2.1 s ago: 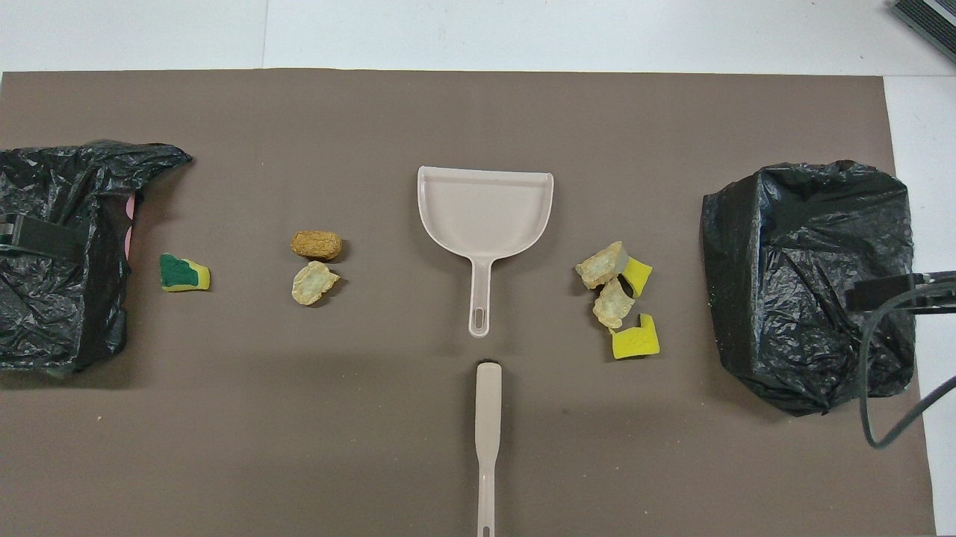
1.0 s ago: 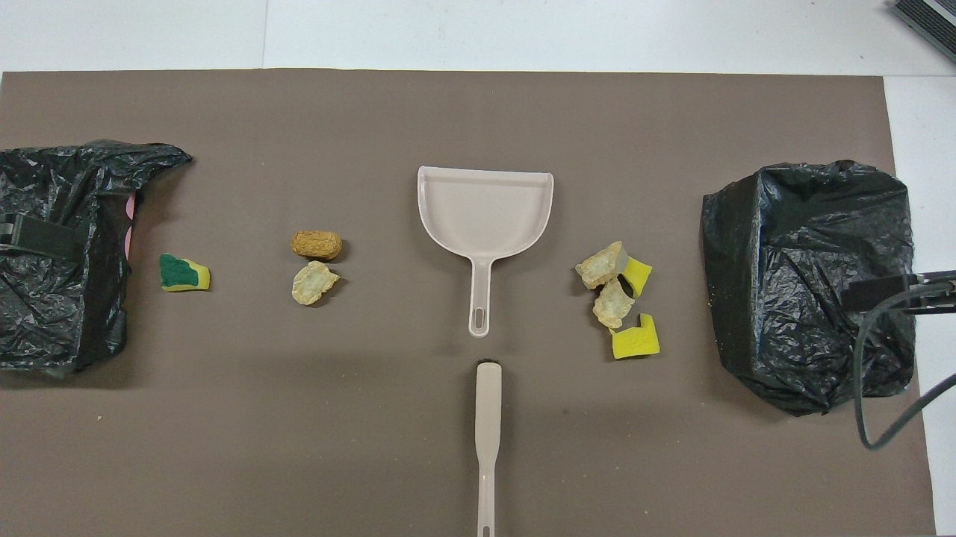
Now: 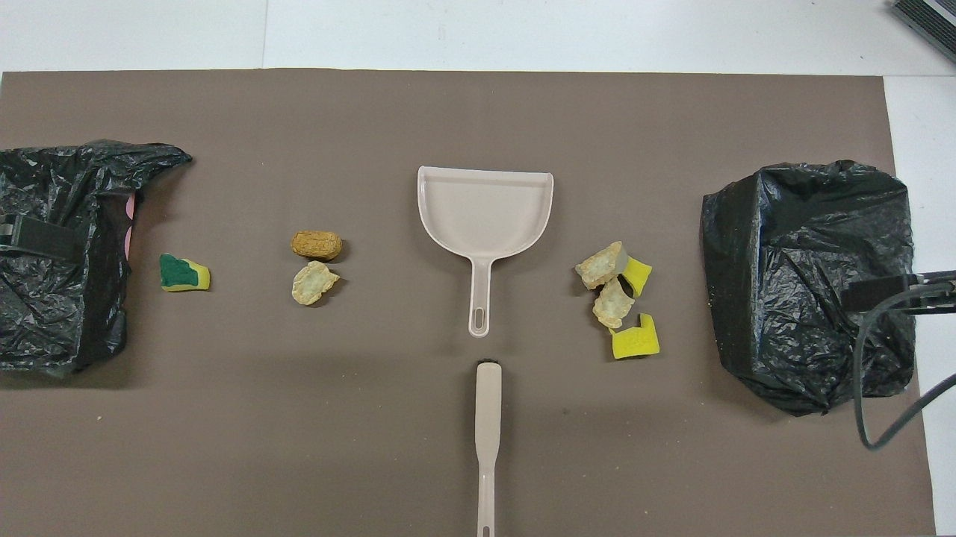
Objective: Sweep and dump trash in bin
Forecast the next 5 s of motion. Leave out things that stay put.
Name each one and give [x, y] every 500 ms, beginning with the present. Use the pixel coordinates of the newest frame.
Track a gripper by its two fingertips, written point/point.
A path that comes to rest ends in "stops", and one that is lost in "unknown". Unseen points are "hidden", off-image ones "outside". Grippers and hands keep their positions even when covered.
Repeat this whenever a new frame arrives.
beige hand brush: [487, 445] [487, 445] [487, 445] [487, 445] [487, 445] [487, 445] [487, 444] [470, 432] [402, 387] [302, 326] [190, 294]
robot's left gripper: [70, 253]/outside [131, 259]/[46, 249] [307, 325]/[225, 312] [426, 396]/[353, 385] [501, 451]/[440, 443] [522, 499]/[464, 489] [512, 497]/[469, 491] [483, 477]/[467, 476] [418, 435]/[401, 436] [319, 361]/[302, 366] [210, 330]/[192, 336]
robot's right gripper: [937, 297]/[850, 299] [937, 297]/[850, 299] [937, 297]/[850, 299] [937, 297]/[850, 299] [937, 297]/[850, 299] [937, 297]/[850, 299] [937, 297]/[850, 299] [940, 297]/[853, 298] [929, 296]/[842, 300] [908, 297]/[822, 302] [747, 270]/[673, 280]

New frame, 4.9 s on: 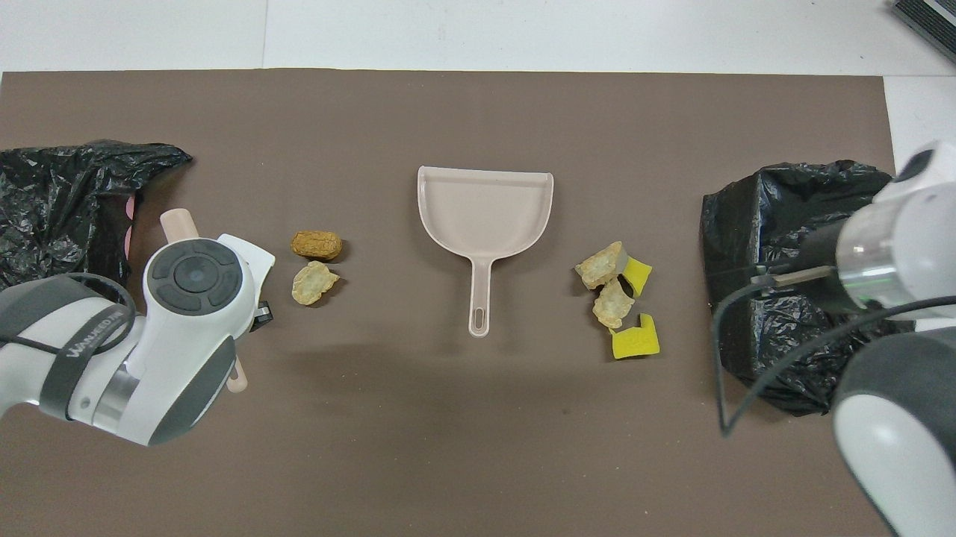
beige dustpan: [484, 222] [484, 222] [484, 222] [484, 222] [498, 211] [521, 192] [484, 279] [466, 306] [453, 307] stops
beige hand brush: [206, 294] [149, 304] [179, 313] [249, 308] [256, 295] [231, 278] [275, 291] [280, 282] [246, 271] [303, 287] [382, 315]
green and yellow sponge piece: hidden [184, 273] [217, 274] [286, 278] [294, 277] [268, 270] [306, 278] [320, 285] [320, 285] [348, 298] [409, 327]
brown oval bread roll: [317, 243] [317, 243] [317, 243] [318, 243] [320, 243] [320, 243] [333, 237] [350, 239] [350, 239] [372, 241] [420, 245]
small croissant: [314, 282] [314, 282] [314, 282] [328, 285] [339, 289] [333, 291] [335, 291] [360, 304] [360, 304] [383, 318] [432, 345]
robot's left gripper: [228, 332]/[210, 338] [145, 341]/[125, 345] [182, 354]/[164, 355] [273, 347]/[257, 347] [261, 322]/[244, 323] [235, 316]/[219, 317] [285, 329]/[268, 330] [291, 322]/[273, 324] [246, 308]/[230, 309] [301, 316]/[286, 315] [387, 356]/[372, 353]
robot's right gripper: [790, 275]/[714, 287] [599, 269]/[535, 272] [512, 300]/[456, 300] [509, 301]/[458, 300] [497, 296]/[479, 297] [581, 263]/[564, 272] [573, 314]/[564, 332] [556, 330]/[549, 348] [537, 331]/[531, 349] stops

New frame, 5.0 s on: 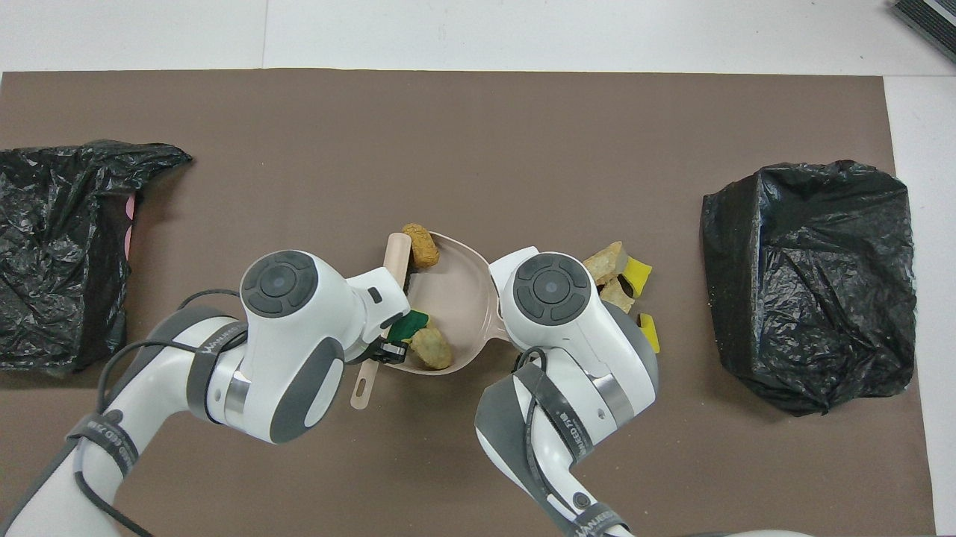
beige dustpan: [451, 307] [451, 307] [452, 307] [521, 266] [662, 259] [834, 290] [933, 319] [954, 337] [951, 345] [955, 342] [894, 298]
beige hand brush: [382, 315] [379, 318] [333, 298] [324, 297] [348, 324] [391, 378] [403, 412] stops
green and yellow sponge piece: [409, 327] [412, 330] [413, 329] [477, 282] [613, 276] [783, 313] [865, 345] [847, 359] [828, 359] stops
brown oval bread roll: [420, 245] [435, 252] [435, 252] [510, 204] [648, 191] [812, 223] [895, 255] [858, 279] [798, 295] [787, 294] [787, 294]
small croissant: [432, 346] [439, 328] [440, 328] [505, 285] [642, 279] [813, 313] [899, 343] [883, 352] [834, 327] [819, 315] hidden
robot's left gripper: [385, 354]/[370, 351] [380, 357]/[365, 355] [335, 336]/[320, 335] [320, 333]/[305, 331] [352, 355]/[336, 354] [410, 418]/[393, 420] [413, 453]/[397, 455] [421, 421]/[367, 430] [366, 328]/[307, 336] [260, 266]/[196, 269] [169, 248]/[96, 251]
robot's right gripper: [536, 331]/[530, 348] [536, 331]/[530, 348] [536, 330]/[530, 347] [584, 300]/[575, 317] [768, 298]/[758, 318] outside outside outside outside outside outside

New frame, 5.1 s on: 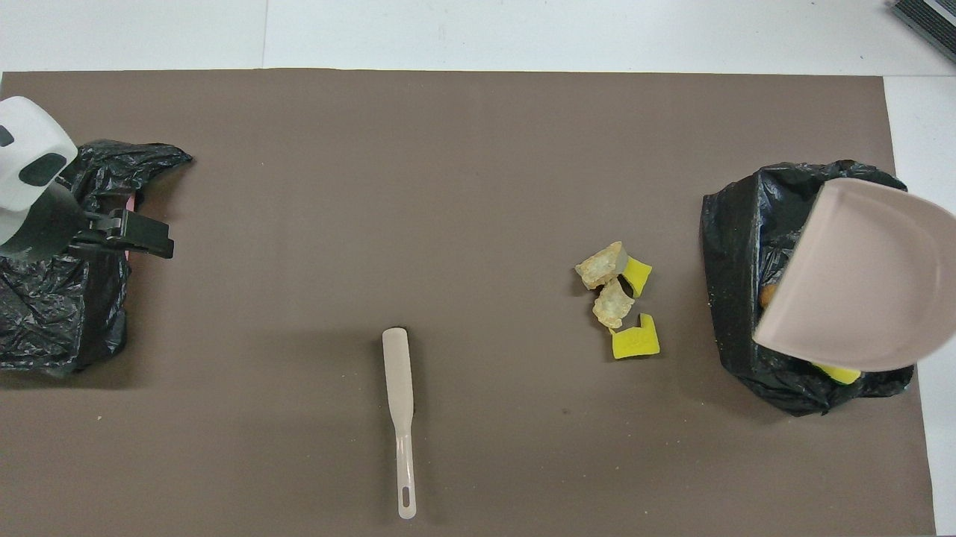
beige dustpan: [877, 286] [669, 221] [518, 188] [415, 195] stops
robot's left gripper: [163, 247]/[89, 250] [158, 249]/[82, 251] [161, 252]/[86, 253] [165, 256]/[90, 257] [174, 259]/[101, 259] [187, 251]/[115, 250] [219, 243]/[150, 239] [304, 233]/[240, 234] [416, 244]/[358, 254] [451, 255]/[395, 266] [444, 267]/[403, 275]
robot's right gripper: outside [743, 315]/[718, 328] [549, 281]/[527, 285] [444, 276]/[425, 280] [435, 275]/[416, 277] [436, 280]/[417, 283] [451, 273]/[392, 279] [448, 393]/[384, 409] [437, 452]/[379, 471] stops

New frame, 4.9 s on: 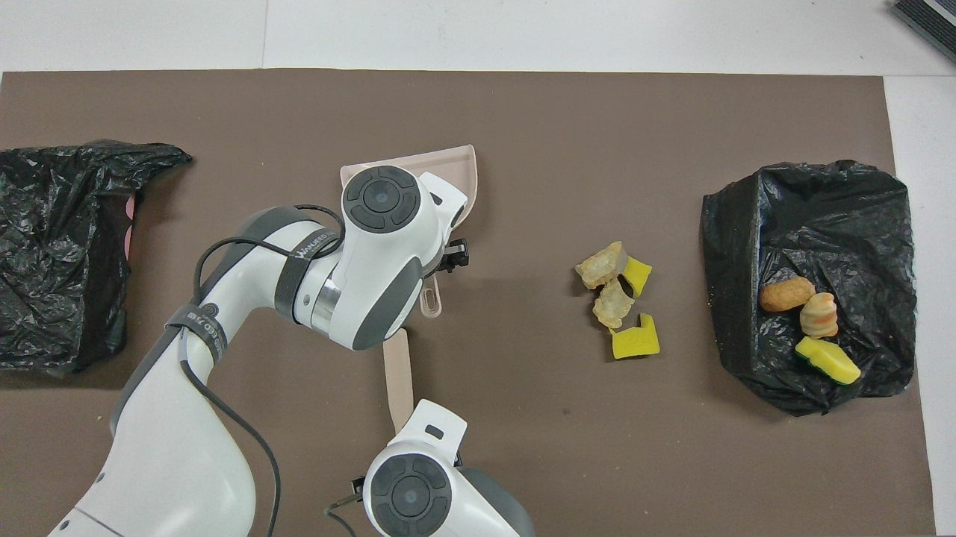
beige dustpan: [414, 203] [409, 200] [378, 176] [325, 167] [296, 162] [292, 164] [310, 176] [333, 195] [382, 232] [423, 269] [446, 290]
beige hand brush: [400, 418] [400, 418] [400, 418] [399, 422] [438, 403] [539, 371] [663, 332] [700, 329] [685, 343] [655, 349] [597, 354]
small croissant: [600, 264] [600, 264] [600, 264] [600, 264] [600, 264] [600, 264] [600, 264] [600, 264] [600, 264] [587, 260] [553, 250]
small croissant: [612, 304] [612, 304] [612, 304] [612, 304] [612, 304] [612, 304] [612, 304] [612, 304] [612, 304] [599, 301] [561, 298]
small yellow sponge piece: [635, 276] [635, 276] [635, 276] [635, 276] [635, 276] [635, 276] hidden [635, 276] [635, 276] [618, 268] [576, 260]
notched yellow and green sponge piece: [635, 340] [635, 340] [635, 340] [635, 340] [635, 340] [635, 340] [635, 340] [635, 340] [635, 340] [614, 337] [562, 338]
robot's left gripper: [447, 264]/[401, 273] [431, 268]/[413, 272] [400, 248]/[382, 252] [323, 235]/[303, 235] [277, 228]/[258, 225] [259, 228]/[240, 222] [241, 228]/[227, 215] [243, 228]/[235, 211] [305, 257]/[300, 239] [343, 287]/[341, 269] [368, 304]/[366, 286]
robot's right gripper: [435, 458]/[381, 477] [429, 459]/[387, 474] [426, 460]/[390, 473] [420, 464]/[404, 470] [452, 456]/[435, 462] [558, 432]/[537, 433] [714, 375]/[693, 377] [718, 373]/[700, 374] [708, 390]/[690, 391] [677, 394]/[661, 395] [605, 400]/[589, 400]

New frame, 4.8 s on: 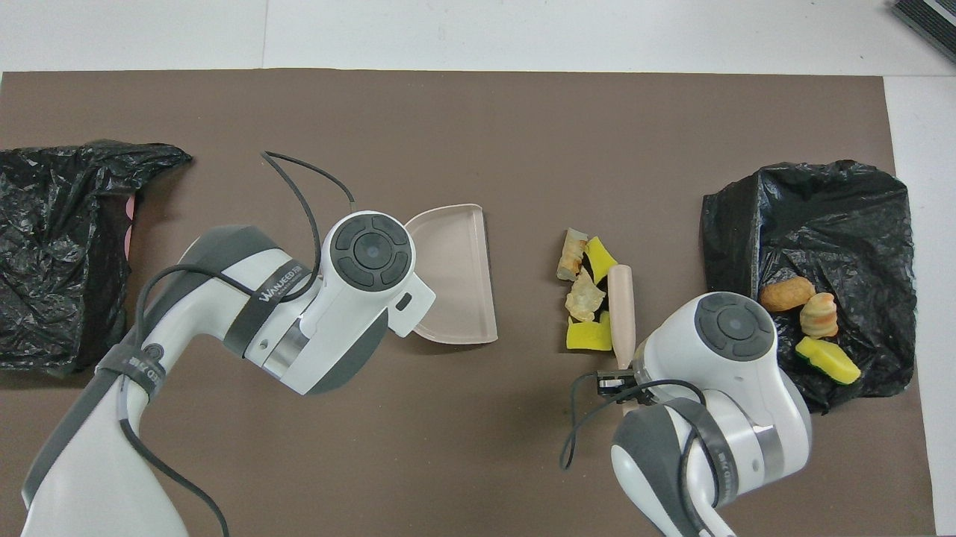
beige dustpan: [439, 277] [454, 304] [451, 310] [450, 309] [444, 304] [437, 307] [434, 302] [422, 287] [372, 248] [272, 215] [164, 213]
beige hand brush: [624, 351] [566, 358] [516, 361] [577, 319] [606, 277] [545, 314] [537, 327] [548, 358] [558, 424] [527, 445] [512, 447]
small croissant: [572, 255] [532, 243] [532, 243] [532, 243] [532, 243] [487, 284] [471, 289] [452, 277] [404, 237] [309, 207] [204, 210]
small croissant: [584, 297] [533, 300] [493, 307] [468, 307] [458, 300] [444, 311] [431, 311] [411, 299] [359, 261] [258, 228] [153, 225]
small yellow sponge piece: [599, 260] [550, 260] [548, 267] [548, 267] [548, 267] [510, 317] [487, 330] [463, 324] [414, 287] [312, 261] [199, 266]
notched yellow and green sponge piece: [589, 334] [530, 342] [450, 339] [446, 340] [446, 336] [436, 345] [431, 337] [418, 320] [367, 282] [263, 252] [152, 251]
robot's left gripper: [356, 291]/[354, 272] [368, 321]/[367, 303] [372, 329]/[370, 311] [369, 335]/[365, 317] [368, 341]/[361, 325] [362, 350]/[355, 333] [368, 343]/[361, 327] [347, 327]/[340, 310] [292, 287]/[285, 270] [170, 248]/[165, 228] [57, 239]/[56, 218]
robot's right gripper: [635, 396]/[619, 395] [577, 405]/[561, 405] [522, 411]/[506, 409] [597, 370]/[580, 374] [637, 304]/[623, 312] [571, 348]/[557, 355] [520, 385]/[505, 391] [579, 415]/[560, 417] [580, 484]/[561, 487] [552, 503]/[533, 504] [522, 511]/[505, 512]

